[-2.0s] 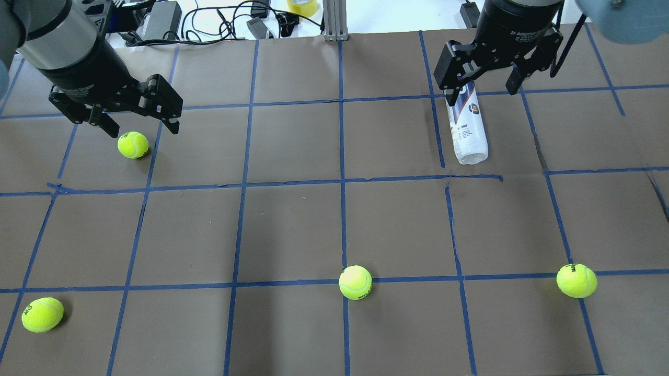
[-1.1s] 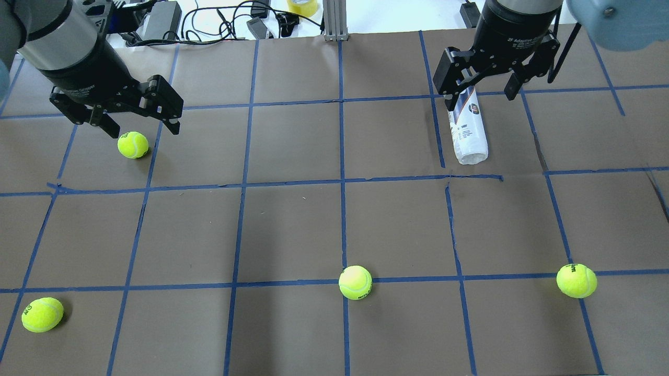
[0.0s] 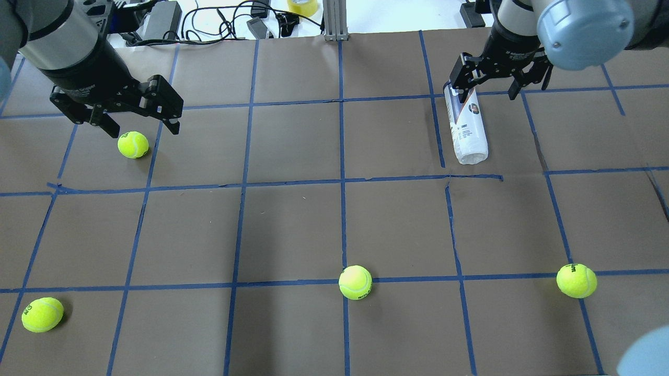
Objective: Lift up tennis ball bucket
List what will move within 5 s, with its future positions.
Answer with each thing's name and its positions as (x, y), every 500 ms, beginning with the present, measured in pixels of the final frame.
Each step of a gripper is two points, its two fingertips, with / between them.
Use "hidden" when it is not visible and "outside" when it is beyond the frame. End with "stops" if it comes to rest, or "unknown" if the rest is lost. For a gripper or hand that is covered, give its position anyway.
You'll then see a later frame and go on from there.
white and navy tennis ball can: (466, 120) (466, 120) (466, 120) (466, 120) (466, 120) (466, 120) (463, 118) (445, 111) (389, 119) (346, 132) (323, 140)
robot's left gripper: (120, 134)/(176, 130) (120, 134)/(176, 131) (121, 134)/(177, 130) (121, 134)/(177, 131) (122, 135)/(177, 131) (122, 137)/(177, 133) (122, 137)/(177, 134) (119, 136)/(174, 132) (114, 134)/(170, 130) (97, 131)/(152, 125) (87, 131)/(143, 125)
robot's right gripper: (463, 100)/(509, 97) (456, 108)/(496, 106) (454, 120)/(492, 119) (452, 120)/(487, 119) (450, 124)/(485, 123) (449, 125)/(482, 123) (451, 125)/(477, 123) (436, 119)/(462, 115) (377, 130)/(400, 118) (336, 146)/(353, 126) (328, 153)/(335, 128)

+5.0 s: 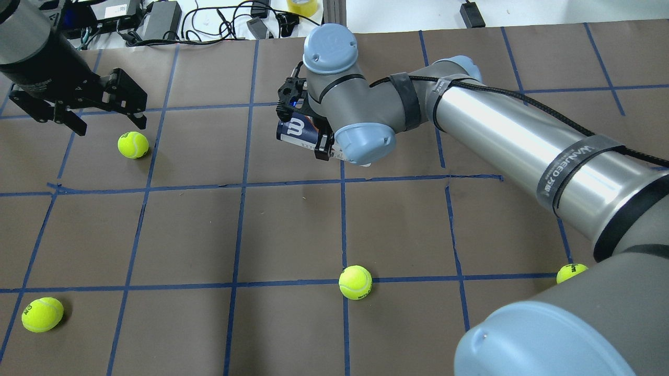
white and navy tennis ball can: (322, 140) (304, 149) (305, 162) (301, 168) (299, 170) stops
robot's left gripper: (87, 131)/(143, 125) (85, 132)/(141, 126) (85, 133)/(141, 127) (87, 134)/(143, 128) (89, 135)/(144, 129) (91, 136)/(146, 130) (91, 136)/(147, 130) (91, 136)/(147, 130) (90, 137)/(145, 130) (104, 140)/(157, 131) (146, 142)/(190, 127)
robot's right gripper: (326, 154)/(333, 129) (311, 162)/(307, 138) (312, 175)/(306, 150) (307, 185)/(303, 158) (305, 185)/(301, 159) (305, 189)/(301, 159) (306, 192)/(301, 159) (302, 187)/(297, 153) (300, 175)/(295, 139) (335, 149)/(335, 111) (394, 135)/(405, 97)

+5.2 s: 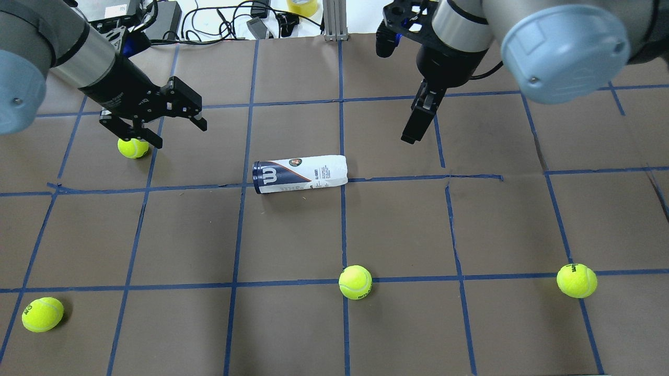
white and navy tennis ball can: (300, 174) (300, 174) (300, 174) (300, 174) (300, 174) (303, 173) (310, 165) (302, 153) (293, 146) (278, 136) (264, 131)
robot's left gripper: (161, 144)/(203, 128) (200, 158)/(234, 140) (219, 167)/(249, 149) (235, 177)/(263, 158) (249, 184)/(276, 166) (256, 187)/(283, 170) (267, 181)/(277, 174) (269, 176)/(270, 175) (259, 166)/(260, 165) (253, 151)/(254, 150) (242, 137)/(242, 137)
robot's right gripper: (407, 139)/(424, 101) (442, 135)/(479, 99) (485, 112)/(536, 91) (500, 101)/(561, 94) (501, 98)/(564, 96) (494, 96)/(557, 96) (483, 101)/(546, 99) (483, 104)/(545, 101) (480, 95)/(540, 92) stops

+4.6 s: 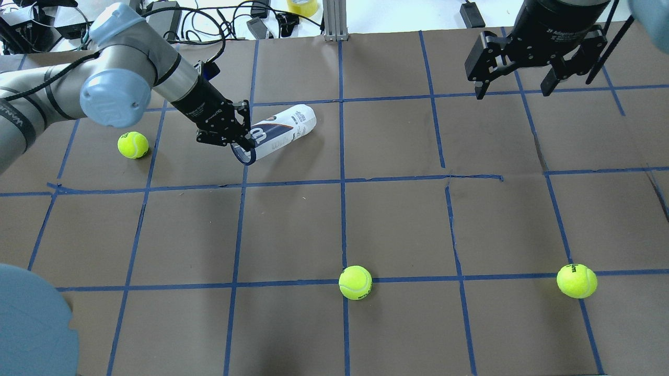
white and navy tennis ball can: (274, 134) (261, 131) (248, 126) (232, 126) (219, 131) (222, 127) (234, 123) (244, 121) (249, 117) (255, 116) (264, 114)
robot's left gripper: (251, 147)/(251, 147) (241, 136)/(241, 136) (234, 131)/(234, 131) (220, 126)/(220, 126) (201, 132)/(201, 132) (199, 120)/(200, 120) (216, 112)/(216, 112) (226, 109)/(226, 109) (235, 105)/(235, 105) (240, 105)/(241, 107) (236, 92)/(249, 115)

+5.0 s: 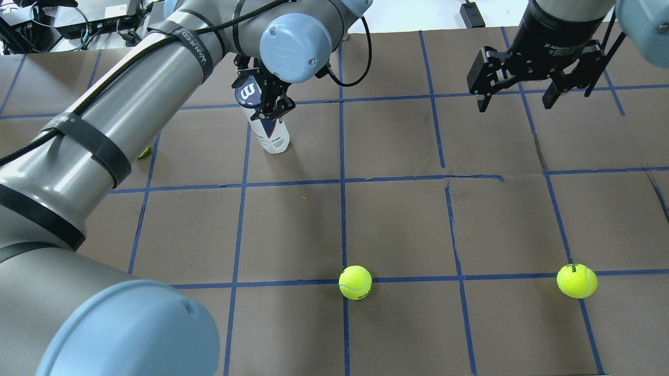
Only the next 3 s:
robot's left gripper: (235, 91)/(250, 115) (230, 73)/(256, 107) (215, 72)/(263, 90) (178, 59)/(233, 53) (146, 88)/(199, 80) (134, 115)/(188, 109) (134, 117)/(188, 110)

